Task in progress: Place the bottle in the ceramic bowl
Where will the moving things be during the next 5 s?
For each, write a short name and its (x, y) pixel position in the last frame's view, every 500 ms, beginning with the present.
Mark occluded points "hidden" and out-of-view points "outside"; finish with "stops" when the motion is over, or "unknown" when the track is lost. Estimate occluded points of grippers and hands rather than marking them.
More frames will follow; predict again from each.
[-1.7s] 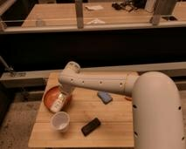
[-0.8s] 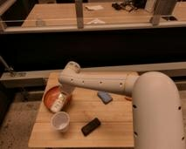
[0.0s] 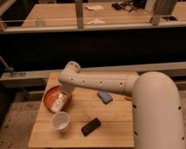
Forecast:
small white-labeled bottle: (59, 103) (60, 103) (60, 103) (60, 103) (60, 103) (60, 103) (58, 103) (57, 103) (57, 103) (55, 102) (56, 101)

